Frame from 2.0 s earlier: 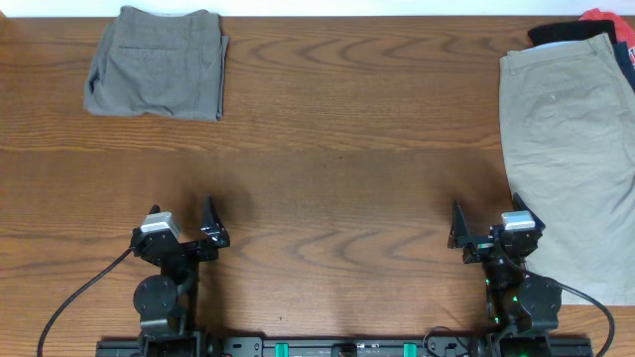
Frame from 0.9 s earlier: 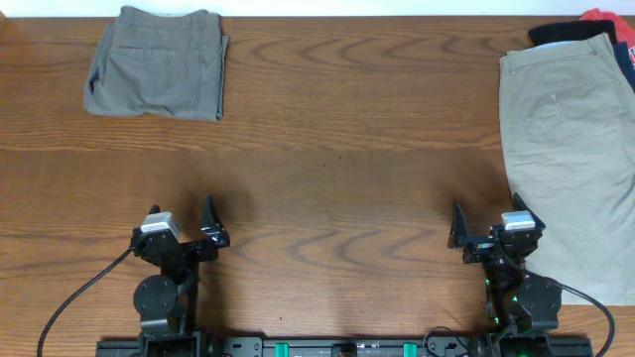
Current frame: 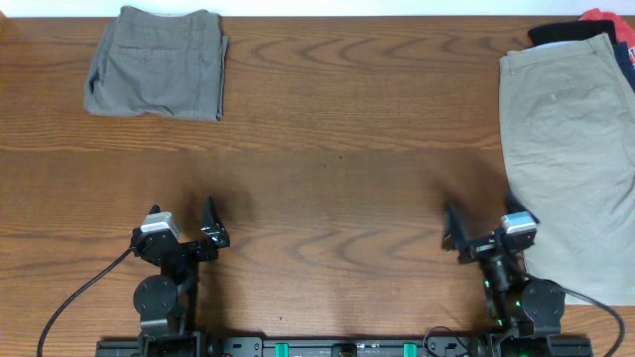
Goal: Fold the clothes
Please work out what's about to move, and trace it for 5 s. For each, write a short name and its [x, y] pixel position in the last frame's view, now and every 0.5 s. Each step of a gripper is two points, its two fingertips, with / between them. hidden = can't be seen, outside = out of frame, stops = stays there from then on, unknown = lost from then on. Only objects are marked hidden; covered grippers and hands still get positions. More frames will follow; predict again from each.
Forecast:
robot's right gripper: [447, 200]/[500, 190] [420, 227]/[439, 206] [443, 210]/[469, 183] [457, 94]/[508, 99] [478, 65]/[532, 67] [494, 84]/[541, 83] [493, 85]/[535, 84] [504, 88]/[537, 87] [519, 92]/[530, 92] [531, 93]/[531, 93] [552, 77]/[552, 77]

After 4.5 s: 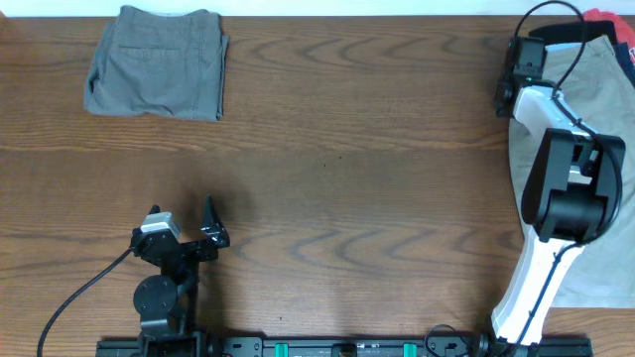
khaki shorts: [585, 174] [591, 172] [596, 171] [519, 174] [421, 177] [362, 180] stops
robot's right gripper: [531, 93]/[531, 93] [552, 77]/[552, 77] [560, 67]/[560, 67] [460, 60]/[460, 60] [326, 116]/[326, 116] [251, 179]/[270, 168] [373, 134]/[418, 138] [453, 174]/[454, 175] [472, 193]/[472, 193] [465, 196]/[465, 196] [464, 192]/[464, 192]

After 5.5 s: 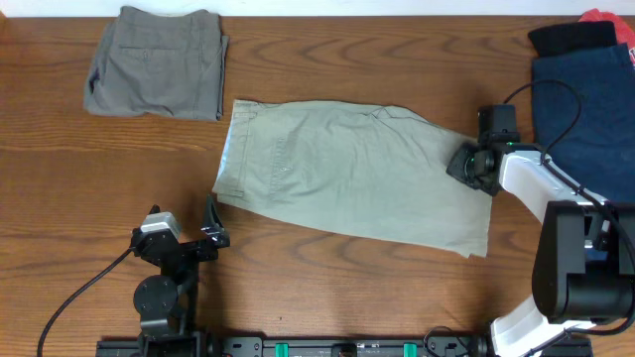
khaki shorts: [354, 174] [354, 172] [354, 172] [354, 172] [354, 174] [352, 188] stops
robot's right gripper: [464, 172]/[464, 172] [475, 142]/[475, 142] [417, 116]/[418, 116] [299, 146]/[302, 146] [287, 174]/[289, 174] [288, 206]/[288, 206] [290, 205]/[298, 205] [375, 128]/[416, 143] [511, 121]/[555, 147] [545, 140]/[593, 164] [545, 140]/[593, 164]

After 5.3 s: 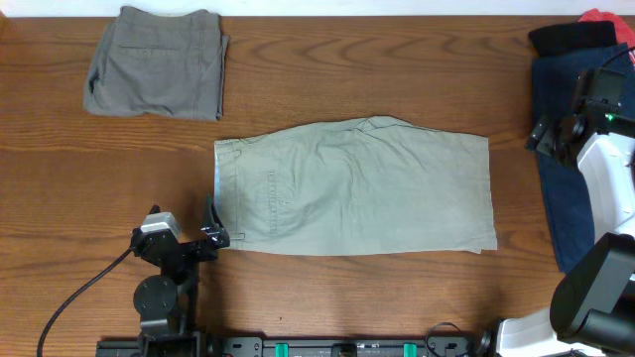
khaki shorts: [354, 189] [354, 189] [354, 189] [354, 189] [354, 189] [354, 189] [354, 189] [354, 189] [357, 189] [349, 190] [302, 187]
robot's left gripper: [159, 206]/[209, 198] [159, 206]/[209, 198] [202, 202]/[242, 205] [202, 202]/[243, 201] [190, 178]/[235, 167] [193, 197]/[234, 189] [212, 203]/[247, 196] [215, 203]/[250, 196] [228, 207]/[240, 204] [224, 215]/[225, 215] [178, 185]/[179, 184]

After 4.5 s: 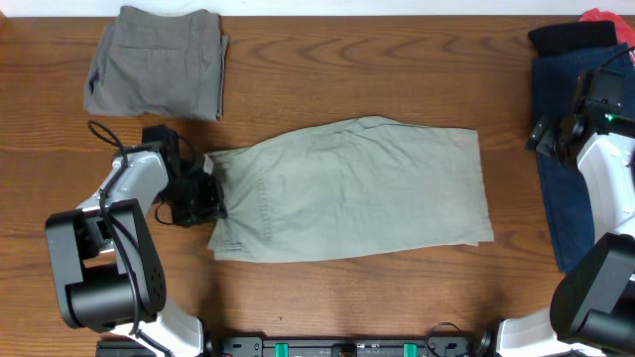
khaki shorts: [349, 190] [302, 187] [285, 184] [304, 186] [307, 187] stops
robot's left gripper: [224, 215]/[225, 215] [178, 185]/[179, 184] [194, 149]/[195, 149] [270, 142]/[271, 142] [303, 159]/[305, 159] [312, 170]/[316, 171] [312, 169]/[317, 169] [325, 170]/[328, 171] [351, 217]/[354, 217] [371, 234]/[372, 234] [356, 175]/[357, 176]

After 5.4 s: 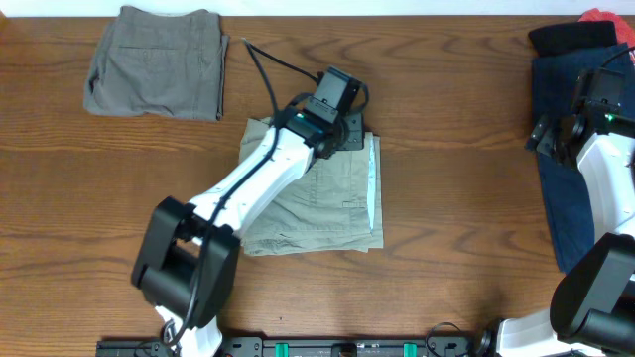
khaki shorts: [310, 187] [310, 187] [310, 187] [310, 187] [310, 187] [310, 187] [310, 188] [294, 156] [260, 103] [214, 64] [206, 63]
robot's left gripper: [350, 131]/[351, 131] [362, 149]/[363, 149] [356, 138]/[386, 139] [241, 147]/[292, 147] [202, 184]/[244, 173] [236, 207]/[271, 198] [251, 199]/[265, 195] [253, 165]/[254, 164] [228, 90]/[228, 90] [198, 44]/[199, 44] [177, 37]/[178, 37]

